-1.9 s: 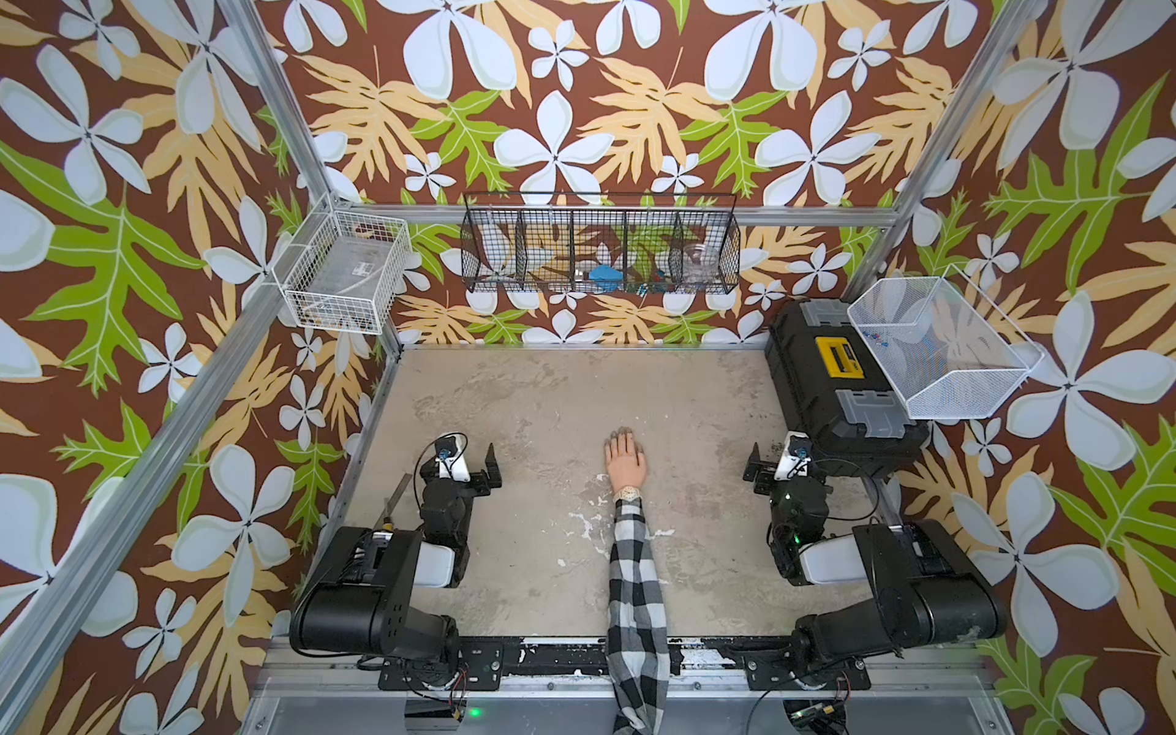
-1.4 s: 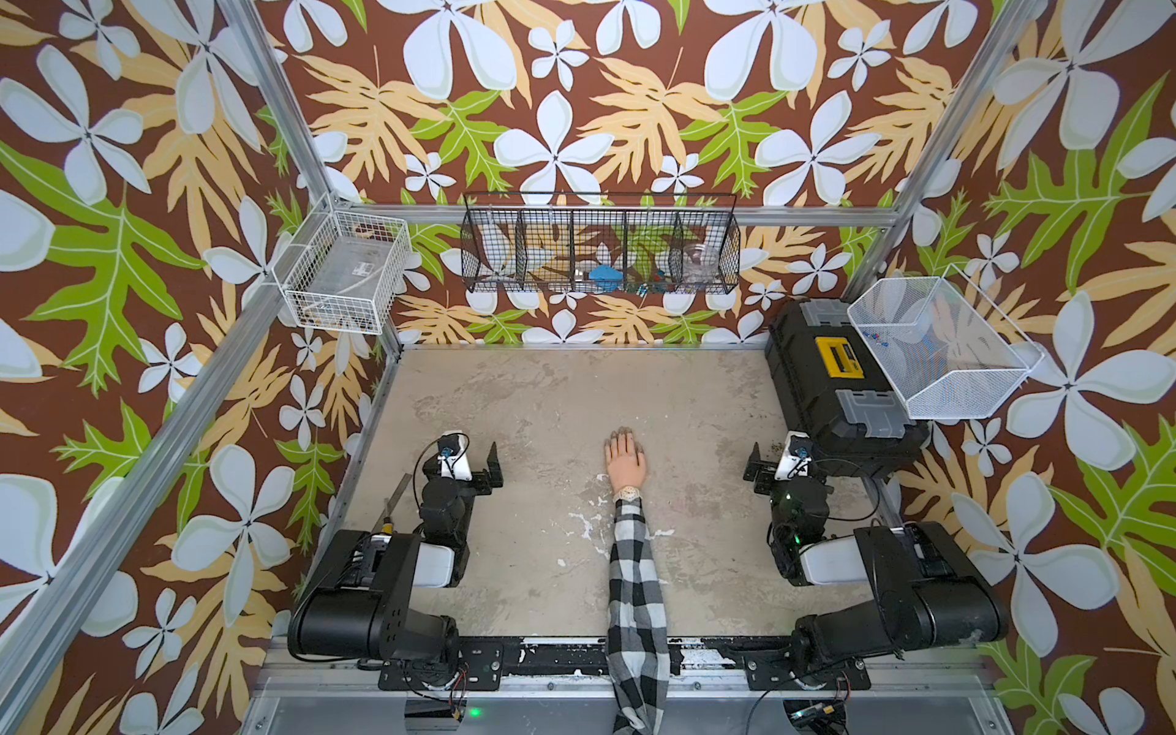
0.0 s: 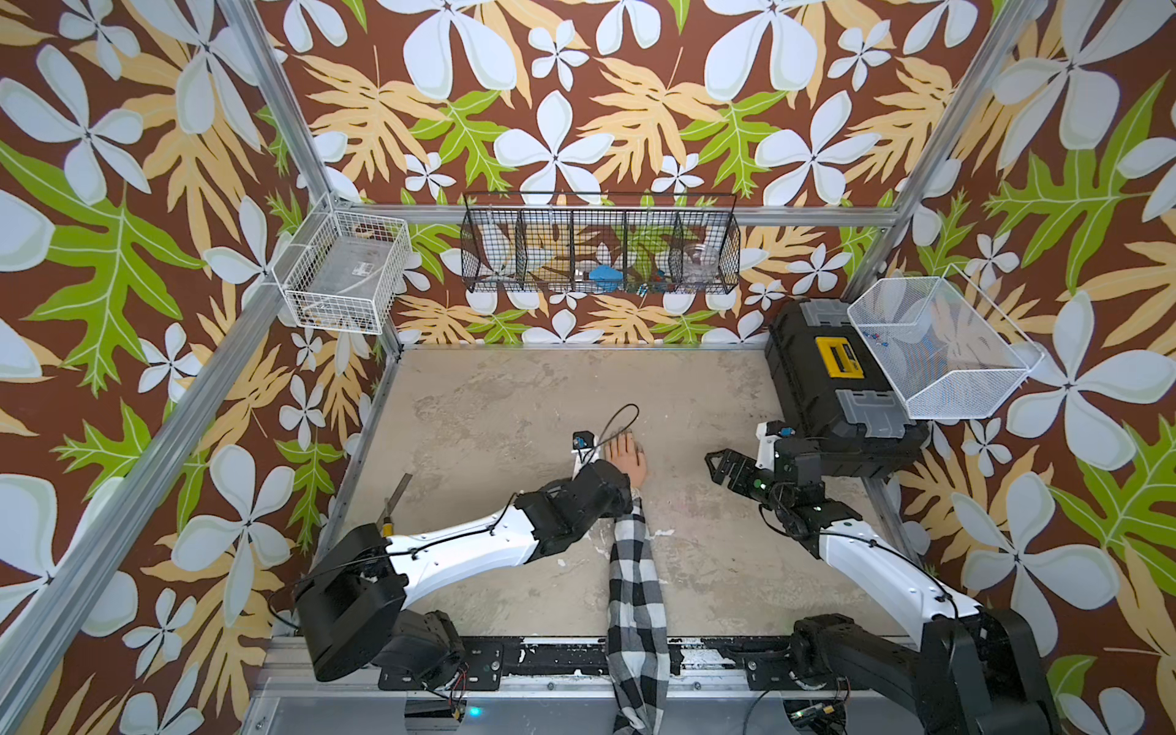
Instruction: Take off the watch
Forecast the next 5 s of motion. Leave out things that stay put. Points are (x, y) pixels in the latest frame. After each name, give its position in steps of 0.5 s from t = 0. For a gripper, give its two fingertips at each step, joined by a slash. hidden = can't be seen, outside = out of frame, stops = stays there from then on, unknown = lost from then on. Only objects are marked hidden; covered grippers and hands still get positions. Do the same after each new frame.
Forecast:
robot's left gripper: (591, 483)/(628, 481) (618, 504)/(650, 501) (614, 516)/(646, 513) (616, 518)/(647, 517) (615, 519)/(643, 518) (626, 515)/(643, 514) (630, 512)/(647, 512) (644, 510)/(662, 511) (648, 511)/(666, 512) (646, 512)/(670, 512) (636, 504)/(670, 504)
robot's right gripper: (707, 457)/(742, 471) (700, 456)/(732, 473) (698, 461)/(731, 478) (698, 463)/(731, 480) (700, 458)/(733, 476) (699, 459)/(731, 477) (679, 461)/(701, 477) (670, 466)/(683, 481) (660, 462)/(668, 473) (663, 467)/(667, 474) (670, 464)/(674, 469)

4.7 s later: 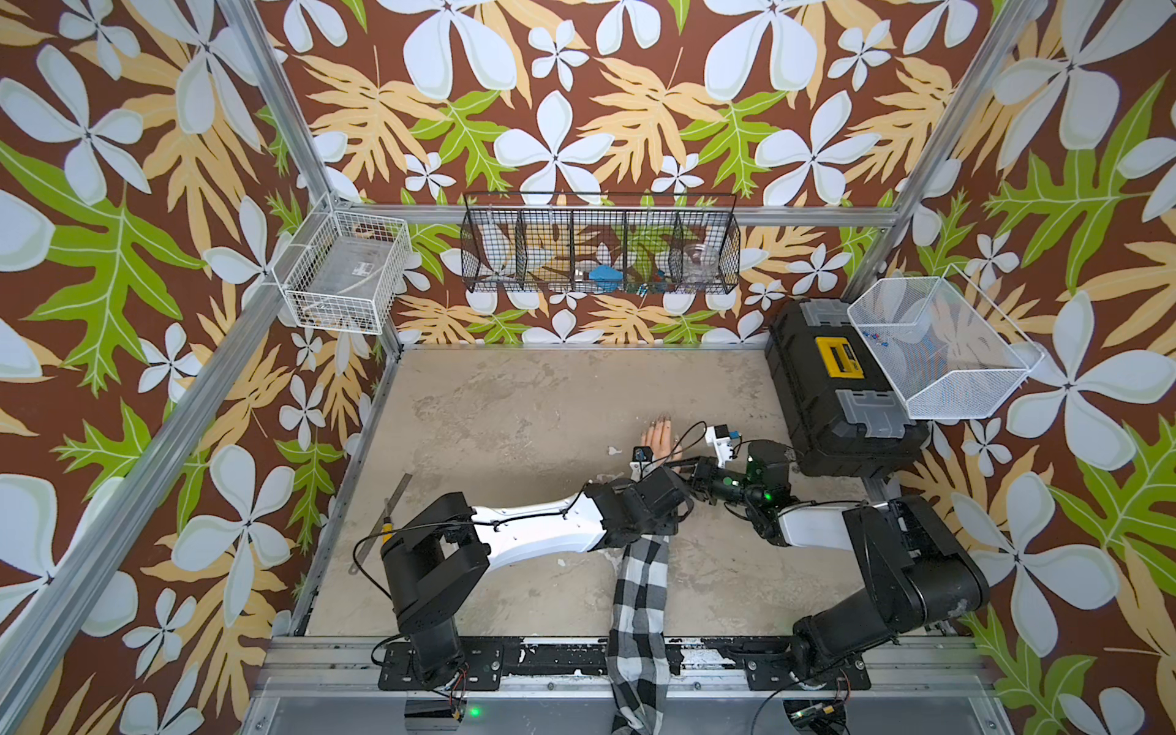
light-strapped wristwatch: hidden (673, 487) (673, 491) (660, 496) hidden hidden (636, 500) stops
robot's left gripper: (642, 509)/(674, 510) (615, 495)/(653, 492) (553, 478)/(591, 466) (527, 485)/(562, 469) (511, 479)/(544, 460) (506, 482)/(538, 462) (521, 472)/(552, 455) (568, 493)/(598, 481) (597, 496)/(626, 486) (603, 505)/(628, 497) (605, 510)/(628, 502)
robot's right gripper: (664, 467)/(668, 472) (678, 458)/(684, 463) (678, 469)/(688, 471) (657, 468)/(668, 466) (631, 476)/(643, 472) (600, 483)/(631, 472) (641, 468)/(681, 464) (664, 476)/(693, 484) (651, 491)/(669, 500) (648, 495)/(664, 503) (642, 495)/(656, 502)

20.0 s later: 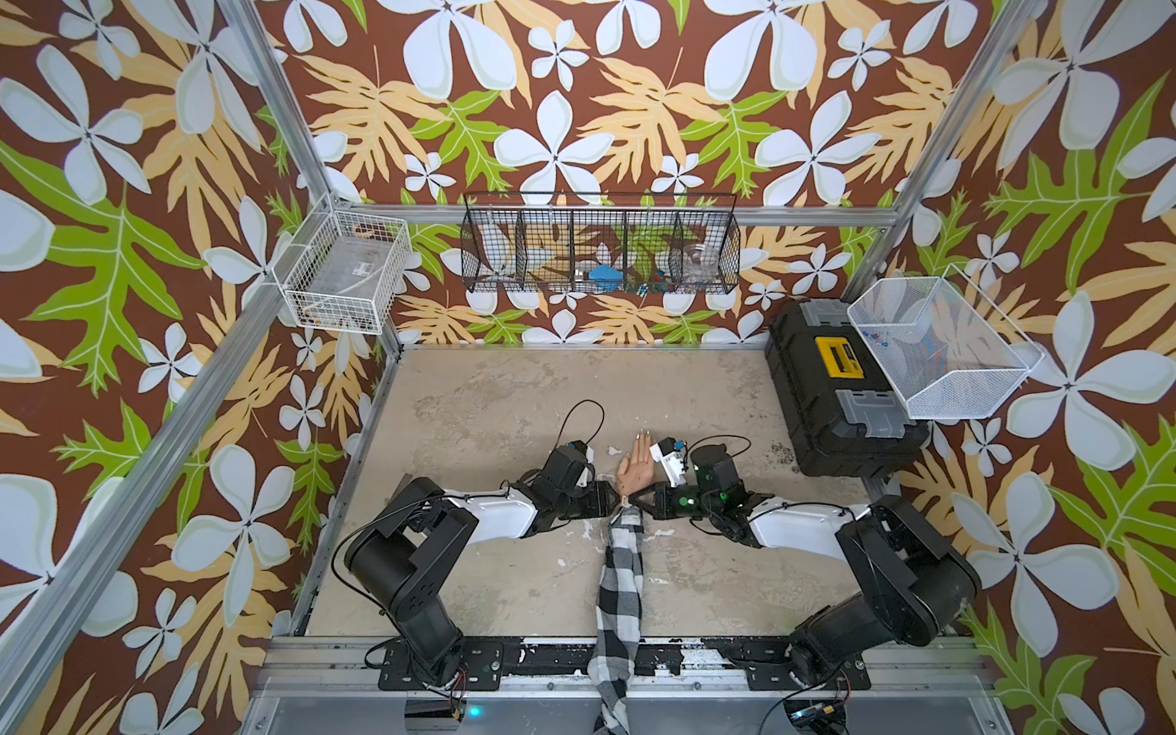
robot's right gripper: (629, 499)/(630, 499) (630, 492)/(638, 492) (648, 487)/(659, 485) (646, 500)/(658, 498) (646, 503)/(658, 502) (648, 501)/(653, 501) (644, 496)/(656, 495) (648, 499)/(660, 499) (645, 502)/(657, 502) stops

